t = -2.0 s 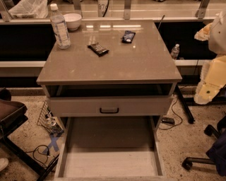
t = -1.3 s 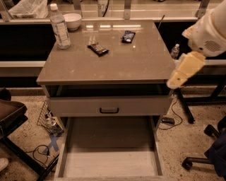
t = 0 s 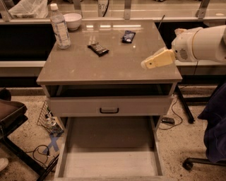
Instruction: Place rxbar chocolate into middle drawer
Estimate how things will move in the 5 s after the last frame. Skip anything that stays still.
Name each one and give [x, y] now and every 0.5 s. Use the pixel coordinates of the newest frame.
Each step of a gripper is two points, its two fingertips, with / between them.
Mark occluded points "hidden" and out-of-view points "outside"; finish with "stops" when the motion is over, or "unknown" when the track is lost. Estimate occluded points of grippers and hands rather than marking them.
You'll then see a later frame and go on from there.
robot gripper with yellow fingers: [144, 67]/[142, 64] [140, 65]/[138, 62] [128, 59]/[126, 56] [111, 53]/[110, 51] [102, 53]/[102, 50] [97, 52]/[97, 49] [93, 52]/[92, 49] [90, 52]/[89, 49] [87, 54]/[87, 51] [85, 57]/[86, 53] [83, 57]/[87, 50]

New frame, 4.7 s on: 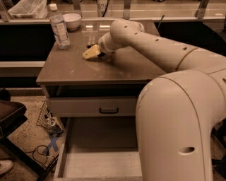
black rxbar chocolate bar: [98, 49] [97, 50] [96, 51] [97, 45] [103, 32] [116, 32] [131, 43] [135, 62] [139, 80] [139, 86] [142, 105]
robot gripper with yellow fingers: [84, 58]/[85, 54] [85, 55]/[89, 49] [89, 51]/[94, 45] [90, 45]/[96, 39] [96, 31]/[101, 25] [109, 32]/[115, 27] [124, 43]/[131, 37] [128, 62]/[135, 55] [132, 81]/[140, 73] [132, 87]/[140, 79] [136, 105]/[143, 97]

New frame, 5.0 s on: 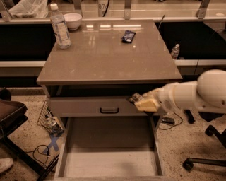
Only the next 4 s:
black rxbar chocolate bar: [142, 105] [154, 131] [152, 137] [144, 141] [130, 146] [127, 147] [126, 147] [126, 148] [126, 150]
robot gripper with yellow fingers: [136, 105]/[143, 97] [148, 133]/[152, 121] [147, 140]/[151, 128] [140, 144]/[144, 132] [126, 150]/[130, 138] [122, 151]/[127, 139] [121, 150]/[126, 140] [121, 151]/[126, 139] [120, 151]/[127, 137]

